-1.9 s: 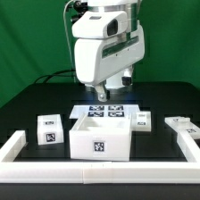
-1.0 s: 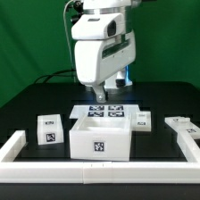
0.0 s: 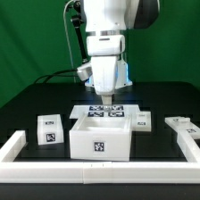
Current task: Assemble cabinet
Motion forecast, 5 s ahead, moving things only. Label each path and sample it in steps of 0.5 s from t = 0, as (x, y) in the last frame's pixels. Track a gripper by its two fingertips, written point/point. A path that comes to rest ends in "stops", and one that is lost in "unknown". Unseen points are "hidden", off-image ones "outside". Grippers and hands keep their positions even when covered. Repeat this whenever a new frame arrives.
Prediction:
white cabinet body: (101, 137) (101, 137) (101, 137) (100, 135) (100, 135) (108, 137) (117, 140) (127, 142) (153, 147) (159, 148) (161, 148)
gripper: (108, 111)/(110, 102) (113, 123)/(115, 113) (114, 128)/(118, 118) (116, 124)/(117, 122) (116, 123)/(116, 123) (119, 125)/(119, 124) (127, 128)/(127, 128) (136, 130)/(136, 129) (156, 134)/(156, 133) (161, 135)/(160, 133) (164, 141)/(157, 128)

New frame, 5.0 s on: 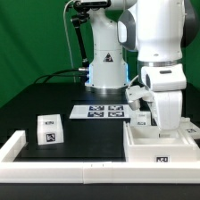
white cabinet door: (185, 127) (185, 127) (185, 127) (185, 127) (185, 127) (185, 127) (185, 127) (185, 128) (175, 122) (165, 116) (161, 115)
gripper: (164, 141)/(157, 128) (163, 139)/(156, 124) (168, 117)/(160, 107) (188, 121)/(179, 111) (187, 123)/(178, 113) (188, 127)/(176, 117) (186, 128)/(179, 120) (182, 125)/(181, 124) (180, 122)/(179, 121) (162, 111)/(162, 110) (156, 112)/(156, 111)

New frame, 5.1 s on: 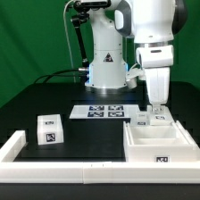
white cabinet door: (160, 115) (160, 115) (160, 115) (162, 115) (163, 117) (164, 121) (165, 122) (167, 128) (169, 133) (171, 135) (171, 135)
gripper: (156, 112)/(156, 111) (156, 111)/(156, 111) (157, 111)/(156, 110) (158, 111)/(158, 110) (158, 112)/(158, 111) (160, 117)/(160, 116) (160, 118)/(160, 117) (162, 123)/(161, 122) (164, 130)/(164, 129) (165, 132)/(165, 130) (165, 133)/(163, 128)

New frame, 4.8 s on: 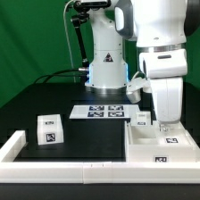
white cabinet door: (141, 121) (141, 121) (141, 121) (141, 121) (141, 121) (141, 121) (141, 121) (141, 121) (141, 120) (140, 119) (137, 115)
gripper: (165, 131)/(164, 130) (166, 135)/(162, 122) (158, 114)/(156, 105) (148, 107)/(150, 99) (146, 108)/(150, 100) (142, 109)/(146, 101) (141, 120)/(145, 111) (139, 123)/(143, 114) (141, 120)/(142, 117) (141, 119)/(142, 118) (141, 109)/(141, 108)

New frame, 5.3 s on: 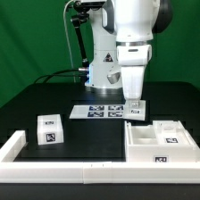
white cabinet door: (135, 110) (136, 111) (139, 110) (140, 111) (140, 115) (140, 116) (141, 116) (140, 118) (140, 119) (141, 120) (141, 121)
gripper: (136, 107)/(136, 106) (136, 108)/(136, 107) (139, 107)/(139, 106) (141, 108)/(141, 107) (140, 112)/(140, 111) (140, 112)/(141, 112) (142, 113)/(142, 112) (141, 115)/(141, 114) (141, 115)/(141, 114) (140, 118)/(140, 117) (140, 119)/(140, 118)

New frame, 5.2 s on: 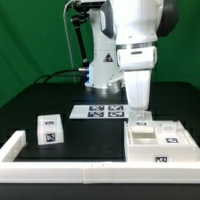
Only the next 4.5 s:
white cabinet door: (141, 122) (142, 126) (143, 131) (145, 134) stops
gripper: (141, 119)/(141, 118) (141, 123)/(141, 122) (142, 128)/(142, 127) (143, 132)/(143, 131) (144, 133)/(144, 132) (145, 132)/(145, 126) (135, 127)/(137, 116) (127, 113)/(137, 105) (117, 113)/(143, 106) (120, 113)/(154, 107)

